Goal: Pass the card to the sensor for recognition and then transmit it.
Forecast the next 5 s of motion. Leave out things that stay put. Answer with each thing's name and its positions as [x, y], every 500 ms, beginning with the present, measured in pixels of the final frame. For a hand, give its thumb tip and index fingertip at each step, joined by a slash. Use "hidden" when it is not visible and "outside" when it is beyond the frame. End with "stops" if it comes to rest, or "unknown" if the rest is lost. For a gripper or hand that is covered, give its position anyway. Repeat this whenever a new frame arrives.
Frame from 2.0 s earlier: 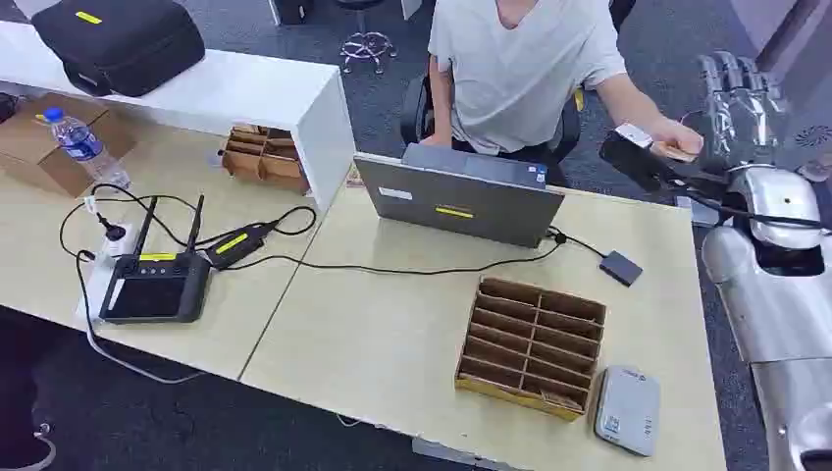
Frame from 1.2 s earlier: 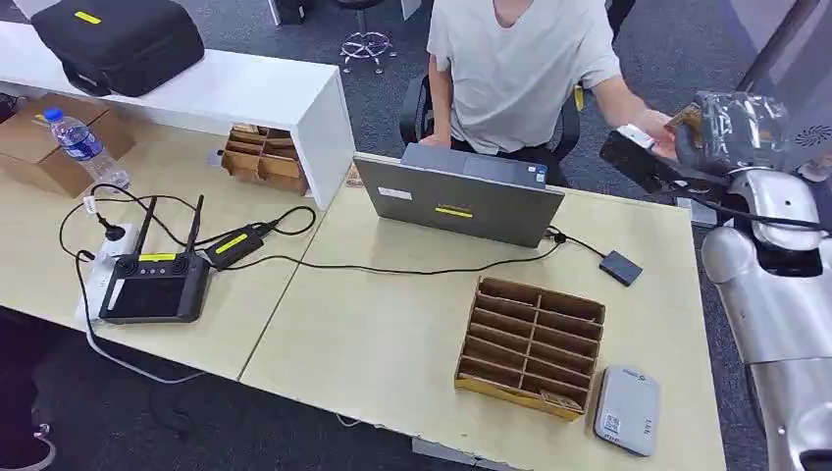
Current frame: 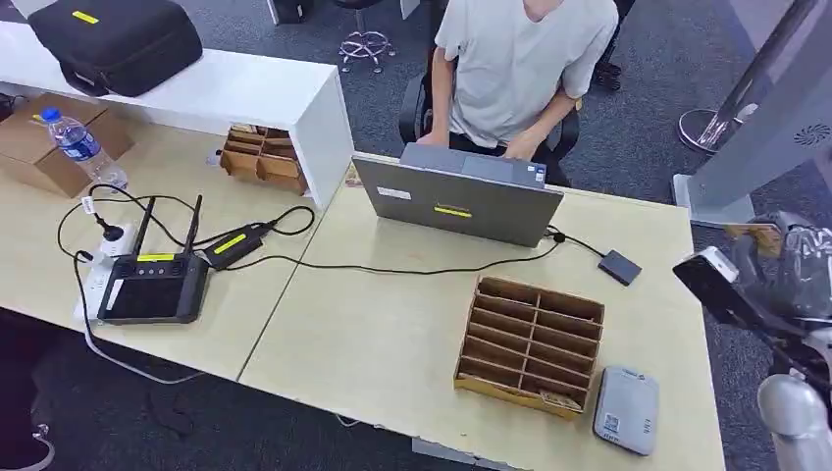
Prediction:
yellow printed card: [754, 238] [746, 293] [709, 353] [683, 371] [667, 386] [663, 398] [663, 411] [664, 420] [665, 409] [696, 338] [749, 206]
robot hand: [746, 239]/[762, 226] [737, 295]/[751, 285] [701, 353]/[710, 342] [677, 373]/[686, 362] [663, 388]/[671, 377] [659, 401]/[666, 391] [657, 415]/[664, 405] [657, 422]/[665, 412] [660, 411]/[668, 401] [690, 341]/[701, 332] [739, 214]/[753, 203]
human hand on the right: [504, 152]/[504, 163] [502, 144]/[498, 157] [502, 143]/[498, 156] [503, 143]/[499, 157] [503, 143]/[499, 157] [503, 143]/[499, 157] [503, 143]/[499, 157] [503, 144]/[499, 157] [502, 144]/[497, 157] [519, 137]/[514, 150] [630, 122]/[628, 137]
human hand on the left: [439, 148]/[417, 146] [441, 148]/[420, 146] [441, 148]/[420, 146] [441, 148]/[420, 146] [441, 148]/[420, 146] [441, 148]/[419, 146] [441, 148]/[419, 146] [441, 148]/[419, 146] [441, 148]/[420, 147] [443, 148]/[427, 151] [444, 148]/[432, 155]

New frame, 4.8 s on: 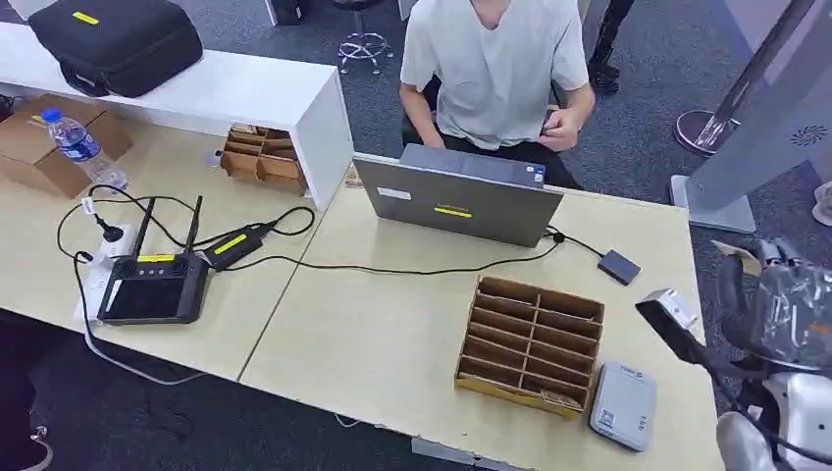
yellow printed card: [738, 256] [764, 131] [723, 78] hidden hidden hidden hidden [350, 183] stops
robot hand: [731, 260]/[746, 252] [753, 144]/[764, 129] [720, 91]/[731, 73] [710, 135]/[741, 90] [700, 178]/[752, 107] [689, 225]/[758, 134] [675, 283]/[741, 201] [662, 341]/[722, 270] [648, 389]/[710, 323] [629, 415]/[687, 345] [604, 433]/[655, 359]
human hand on the right: [546, 126]/[539, 139] [757, 116]/[762, 133] [722, 75]/[718, 94] [596, 104]/[589, 115] [471, 132]/[460, 136] [367, 160]/[355, 162] [357, 175]/[345, 183] [354, 181]/[339, 186] [369, 178]/[355, 182] [445, 154]/[434, 163] [498, 145]/[490, 156]
human hand on the left: [445, 148]/[433, 155] [443, 148]/[432, 155] [443, 148]/[432, 155] [442, 146]/[431, 154] [440, 145]/[431, 153] [439, 143]/[430, 152] [438, 143]/[429, 152] [438, 143]/[429, 152] [439, 144]/[430, 153] [442, 146]/[432, 154] [464, 150]/[455, 157]

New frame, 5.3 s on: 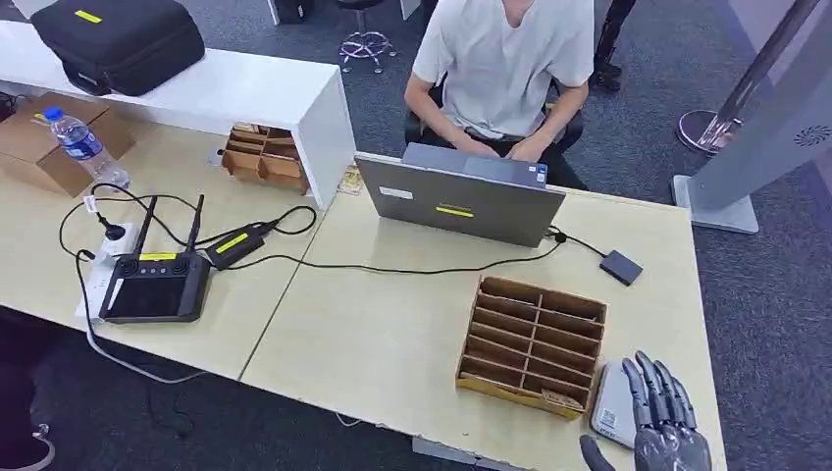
yellow printed card: [562, 402] [562, 402] [562, 402] [562, 402] [562, 402] [562, 402] [563, 404] [564, 406] [566, 402] [575, 381] [585, 349]
robot hand: [585, 437]/[627, 360] [551, 455]/[584, 375] [542, 456]/[566, 375] [544, 438]/[564, 359] [549, 426]/[568, 348] [552, 430]/[573, 353] [559, 422]/[571, 372] [567, 411]/[568, 397] [569, 407]/[571, 393] [581, 383]/[586, 369] [592, 351]/[595, 336]
human hand on the right: [510, 152]/[503, 161] [507, 151]/[501, 160] [506, 151]/[498, 157] [505, 150]/[497, 156] [504, 147]/[496, 154] [503, 144]/[495, 153] [503, 144]/[496, 154] [502, 146]/[497, 156] [502, 146]/[497, 156] [503, 143]/[498, 154] [513, 130]/[510, 143]

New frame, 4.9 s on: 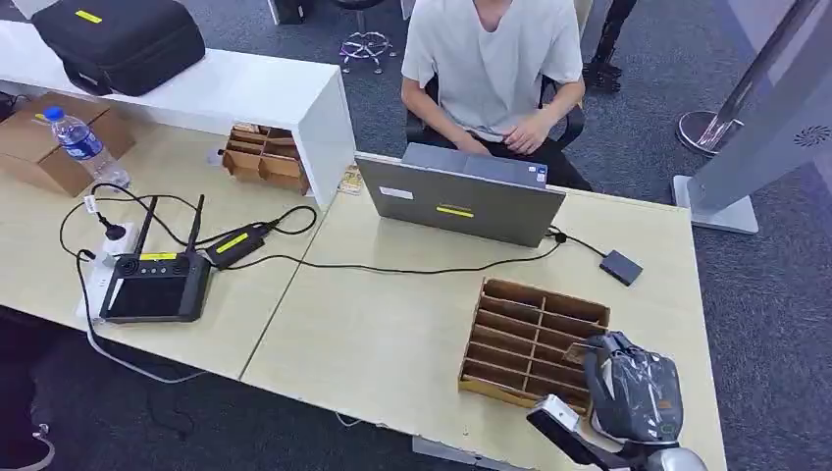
yellow printed card: [584, 354] [590, 328] [599, 291] [634, 177] [657, 140] [492, 138] [381, 149] [355, 173] stops
robot hand: [590, 356]/[593, 342] [598, 329]/[602, 314] [606, 293]/[611, 277] [641, 180]/[649, 163] [660, 147]/[672, 131] [664, 177]/[688, 116] [666, 195]/[698, 107] outside outside outside outside
human hand on the right: [508, 133]/[506, 144] [534, 118]/[528, 135] [608, 143]/[610, 165] [624, 160]/[621, 187] [651, 134]/[649, 154] [497, 134]/[490, 141] [391, 144]/[382, 143] [365, 161]/[356, 161] [365, 155]/[354, 155] [365, 149]/[352, 149] [399, 147]/[391, 151]
human hand on the left: [489, 152]/[481, 161] [485, 154]/[477, 161] [484, 154]/[476, 160] [478, 154]/[471, 160] [480, 152]/[472, 160] [481, 151]/[473, 159] [480, 150]/[472, 158] [477, 148]/[469, 157] [477, 148]/[469, 157] [477, 148]/[469, 157] [470, 148]/[459, 156]

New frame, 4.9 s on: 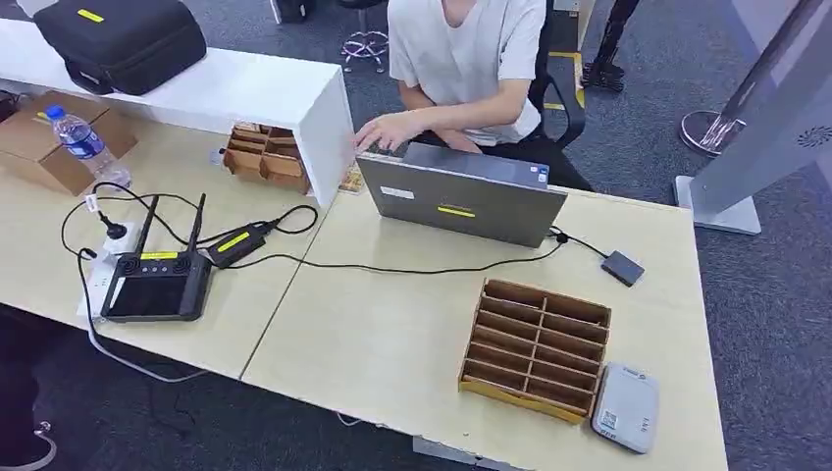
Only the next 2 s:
human hand on the right: [365, 144]/[351, 144] [533, 159]/[549, 176] [538, 172]/[549, 186] [508, 159]/[515, 170] [484, 154]/[478, 164]
human hand on the left: [477, 148]/[469, 157] [441, 144]/[417, 148] [408, 148]/[386, 152] [402, 147]/[378, 146] [393, 143]/[377, 138]

